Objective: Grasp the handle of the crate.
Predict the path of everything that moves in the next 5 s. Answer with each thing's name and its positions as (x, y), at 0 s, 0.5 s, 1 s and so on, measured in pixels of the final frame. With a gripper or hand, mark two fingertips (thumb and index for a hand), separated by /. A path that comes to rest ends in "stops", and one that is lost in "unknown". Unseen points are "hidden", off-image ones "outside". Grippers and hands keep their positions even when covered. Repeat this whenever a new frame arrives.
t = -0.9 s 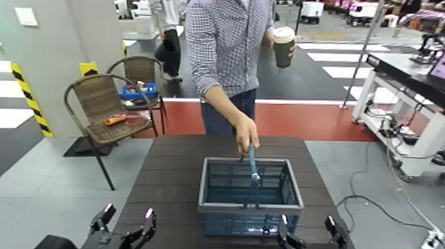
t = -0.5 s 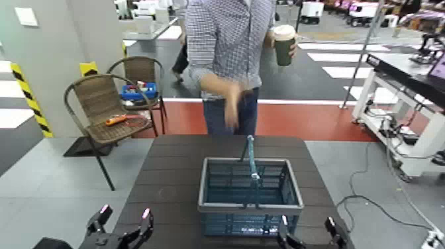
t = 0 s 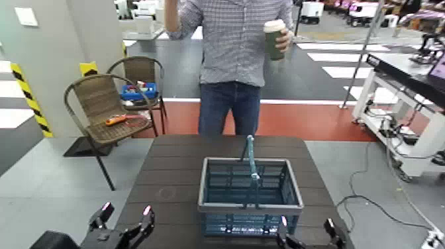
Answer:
hand of person in checked shirt on the left: outside (169, 81)/(167, 88) (183, 85)/(180, 92) (197, 89)/(194, 97) (196, 86)/(194, 93) (194, 82)/(194, 90) (212, 54)/(215, 61) (221, 31)/(225, 35) (220, 22)/(225, 24) (223, 24)/(229, 26) (214, 28)/(220, 30)
hand of person in checked shirt on the right: (266, 34)/(280, 32) (218, 31)/(227, 27) (227, 25)/(238, 23) (236, 19)/(248, 19) (230, 21)/(243, 18) (224, 22)/(237, 17) (218, 21)/(230, 17) (215, 20)/(225, 18) (210, 17)/(221, 15) (224, 25)/(229, 26) (222, 46)/(226, 50)
hand of person in grey sweatshirt on the left: outside (245, 46)/(247, 50) (277, 49)/(279, 53) (309, 51)/(311, 55) (347, 51)/(350, 54) (385, 50)/(388, 53) (416, 47)/(419, 49) outside outside (411, 49)/(413, 51) (375, 43)/(375, 46)
robot's left gripper: (112, 209)/(151, 213) (142, 190)/(171, 192) (172, 181)/(193, 180) (195, 174)/(214, 171) (216, 169)/(234, 163) (230, 170)/(247, 162) (240, 170)/(256, 159) (250, 169)/(265, 156) (254, 169)/(263, 162) (258, 167)/(258, 166) (259, 164)/(259, 163)
robot's right gripper: (283, 226)/(328, 226) (282, 226)/(327, 227) (281, 227)/(325, 227) (279, 226)/(324, 226) (277, 225)/(321, 225) (275, 224)/(319, 224) stops

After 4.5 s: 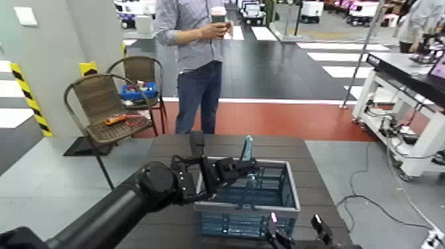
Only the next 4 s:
blue plastic crate with handle: (248, 195) (246, 193) (244, 190) (237, 198) (226, 215) (222, 223) (224, 226) stops
hand of person in checked shirt on the left: (223, 24)/(229, 26) (214, 28)/(220, 30) (205, 32)/(211, 34) (201, 34)/(207, 37) (208, 32)/(214, 35) (212, 31)/(218, 34) (210, 31)/(216, 34) (207, 32)/(214, 35) (206, 32)/(212, 35)
hand of person in checked shirt on the right: (224, 25)/(229, 26) (222, 46)/(226, 50) (220, 67)/(224, 74) (209, 73)/(212, 80) (208, 71)/(211, 78) (214, 61)/(218, 67) (216, 45)/(222, 49) (214, 33)/(221, 34) (211, 29)/(214, 28)
hand of person in grey sweatshirt on the left: (411, 49)/(413, 51) (375, 43)/(375, 46) (339, 38)/(337, 40) (312, 35)/(309, 38) (286, 37)/(284, 40) (262, 43)/(259, 47) (240, 51)/(236, 55) (231, 62)/(227, 67) (238, 72)/(234, 76)
hand of person in grey sweatshirt on the right: outside outside outside (322, 42)/(324, 45) (314, 45)/(317, 49) (301, 47)/(303, 51) (286, 45)/(289, 50) (283, 36)/(286, 41) (292, 24)/(294, 28)
robot's left gripper: (258, 167)/(258, 166) (259, 164)/(259, 163) (256, 160)/(256, 160) (245, 169)/(245, 169) (236, 192)/(237, 191) (226, 206)/(227, 206) (230, 207)/(230, 206) stops
robot's right gripper: (272, 222)/(315, 222) (273, 223)/(316, 223) (275, 224)/(318, 224) (276, 224)/(320, 225) (278, 225)/(322, 226) stops

